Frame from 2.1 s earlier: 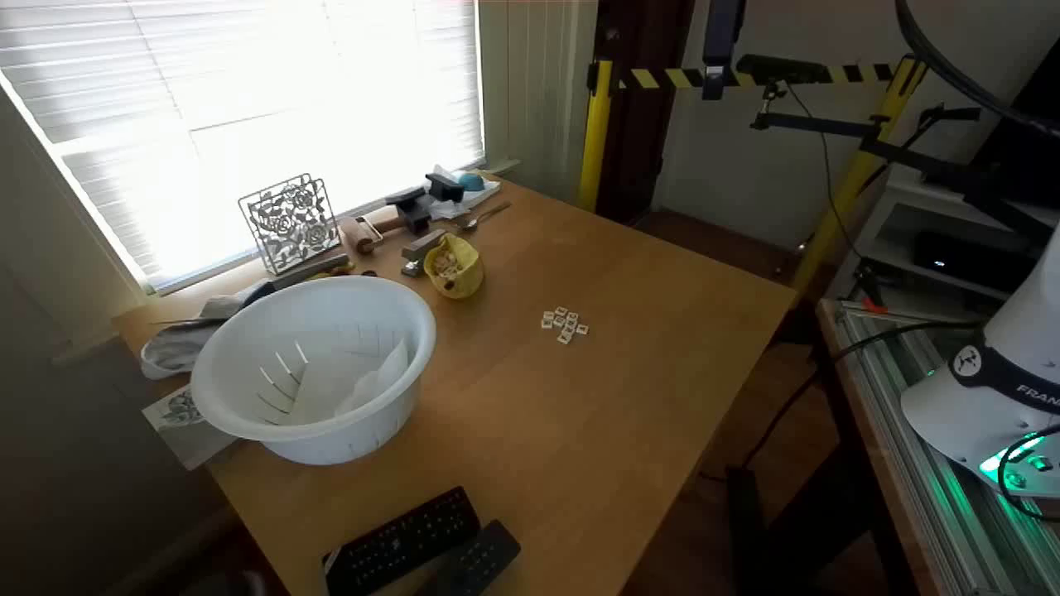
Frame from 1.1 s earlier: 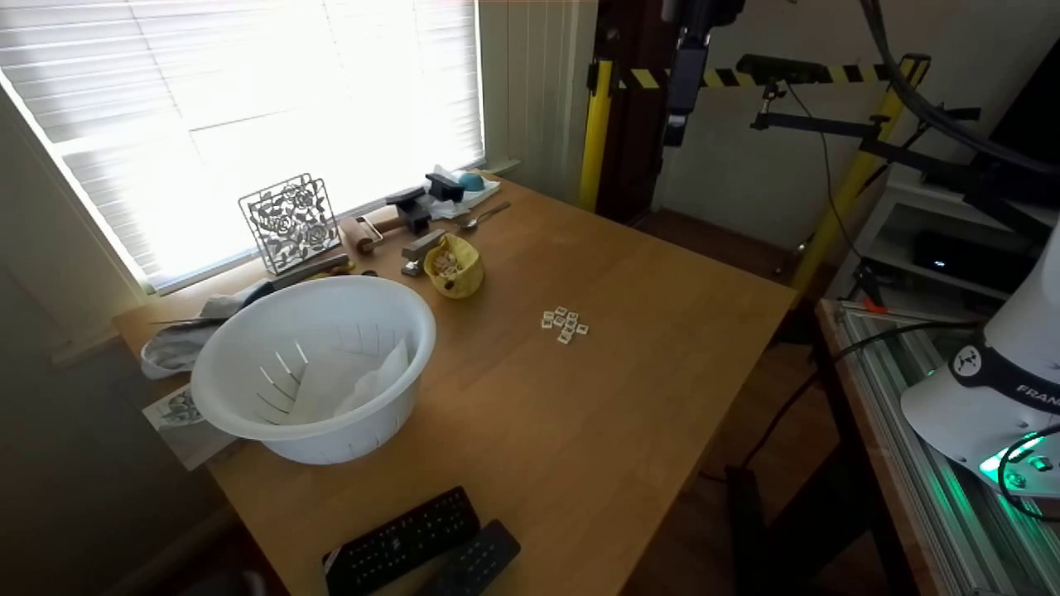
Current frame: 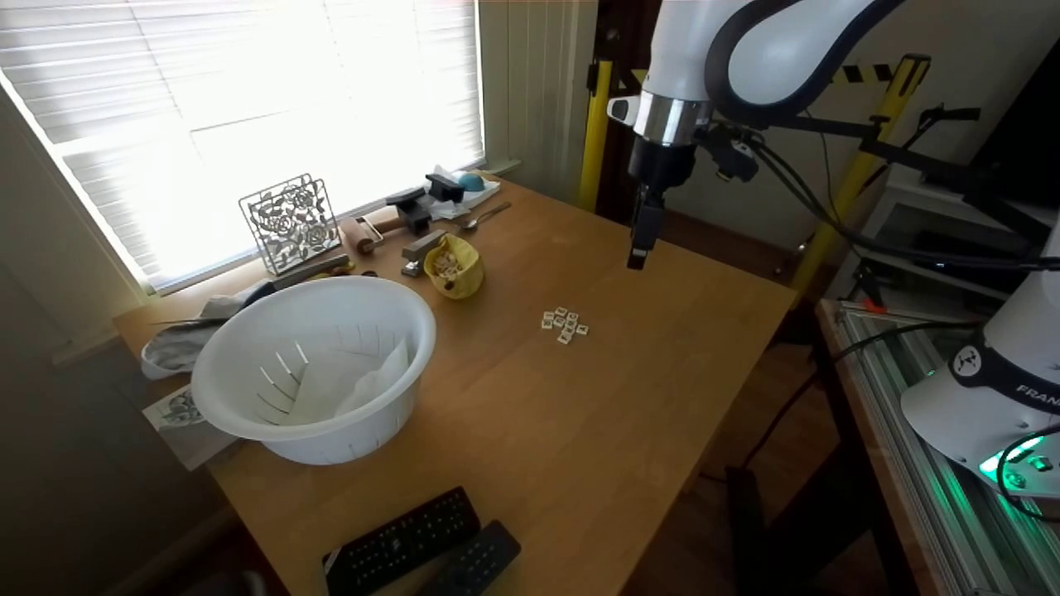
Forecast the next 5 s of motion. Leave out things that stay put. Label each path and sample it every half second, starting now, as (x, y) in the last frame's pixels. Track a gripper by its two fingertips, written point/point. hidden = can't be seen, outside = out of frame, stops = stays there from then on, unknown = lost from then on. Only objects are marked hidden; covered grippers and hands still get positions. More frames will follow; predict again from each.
white letter tile: (581, 329) (581, 329) (581, 329) (581, 329) (581, 329) (581, 330) (580, 338) (577, 346) (565, 349) (552, 351) (542, 349)
gripper: (636, 237)/(633, 265) (636, 238)/(633, 265) (624, 268)/(621, 291) (595, 304)/(594, 313) (586, 317)/(586, 317) (582, 332)/(582, 332) (579, 335)/(579, 335) (577, 351)/(577, 351) (568, 357)/(568, 357) (553, 355)/(553, 355) (542, 352)/(542, 352)

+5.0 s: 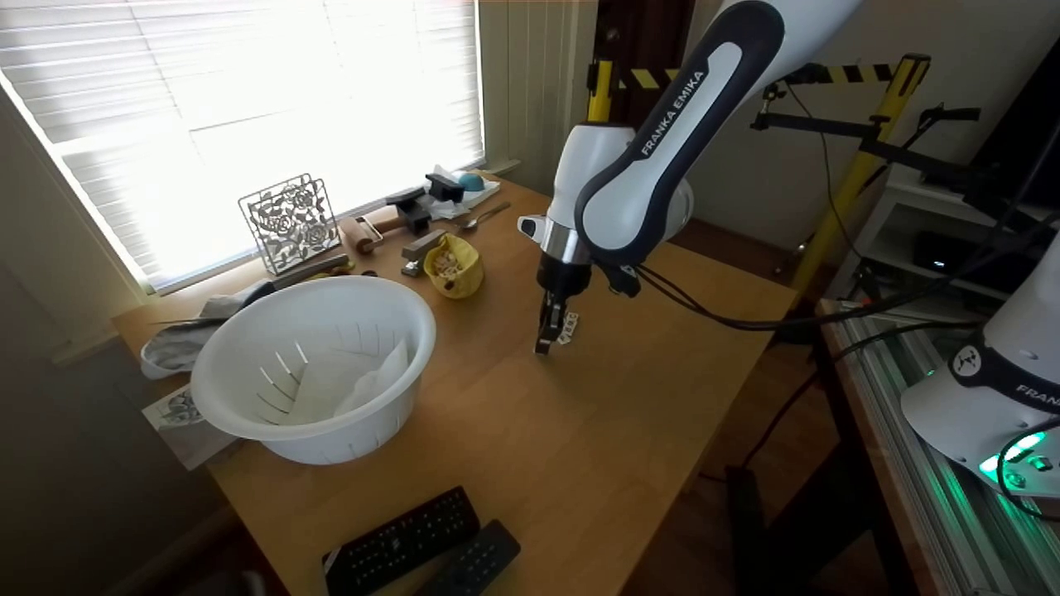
gripper: (542, 352)/(542, 352) (543, 348)/(543, 349) (536, 322)/(536, 322) (556, 303)/(556, 303) (563, 303)/(563, 304) (556, 311)/(556, 311) stops

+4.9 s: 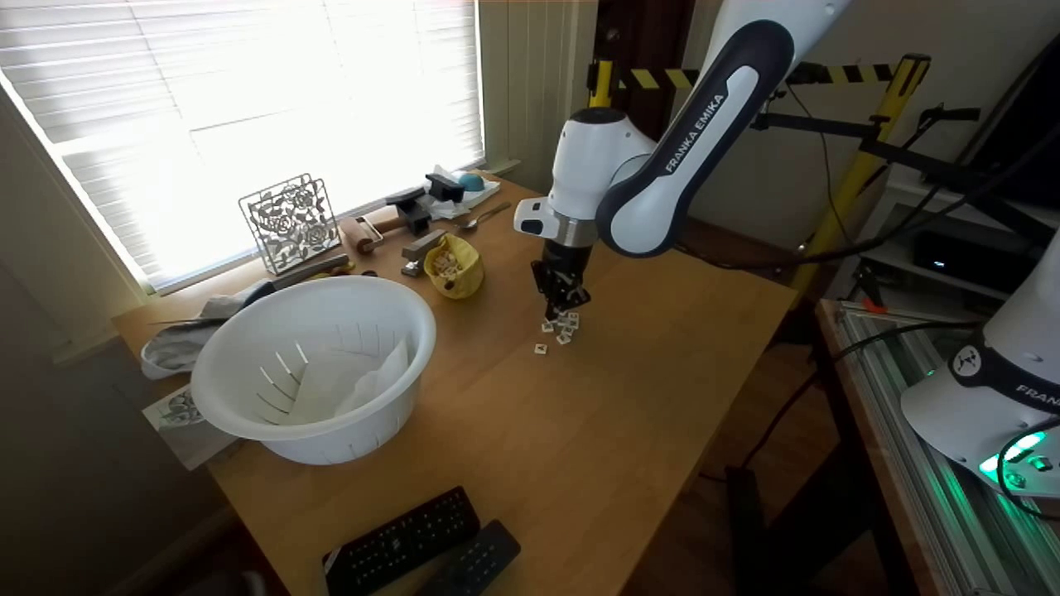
gripper: (551, 318)/(551, 318) (557, 318)/(558, 318) (566, 321)/(566, 321) (565, 310)/(566, 310) (573, 298)/(574, 298) (572, 308)/(572, 308) (568, 308)/(568, 308) (575, 316)/(575, 317) (575, 320)/(575, 320) (569, 324)/(569, 325) (566, 326)/(565, 326)

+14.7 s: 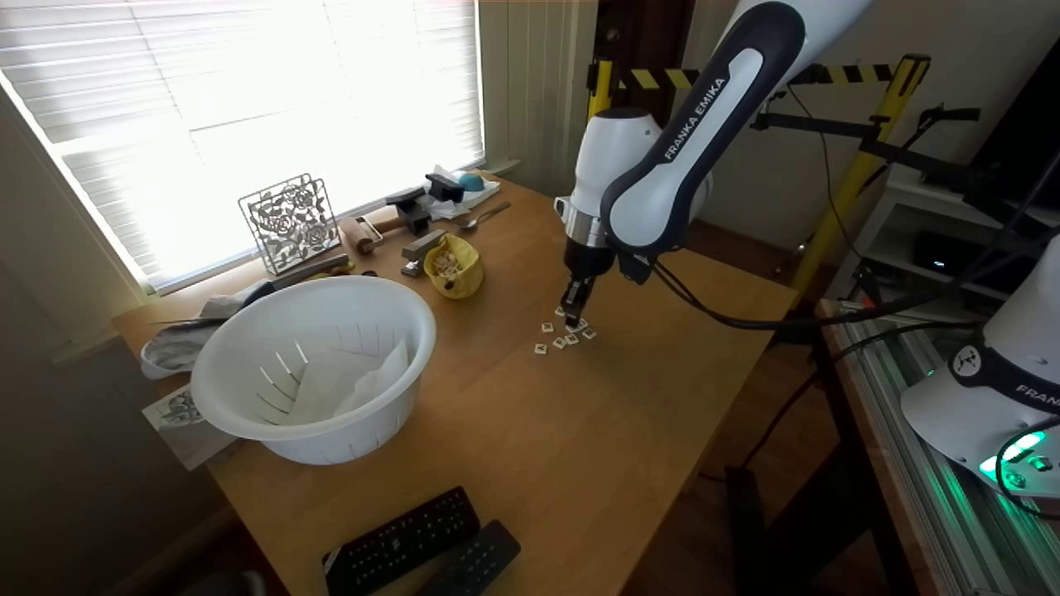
white letter tile: (573, 328) (572, 328) (572, 328) (573, 328) (571, 329) (563, 332) (558, 335) (554, 338) (550, 339) stops
gripper: (572, 324)/(572, 325) (570, 318)/(570, 318) (571, 319)/(571, 320) (575, 328)/(575, 328) (572, 330)/(572, 330) (562, 334)/(562, 334) (559, 337)/(559, 337) (555, 340)/(555, 340) stops

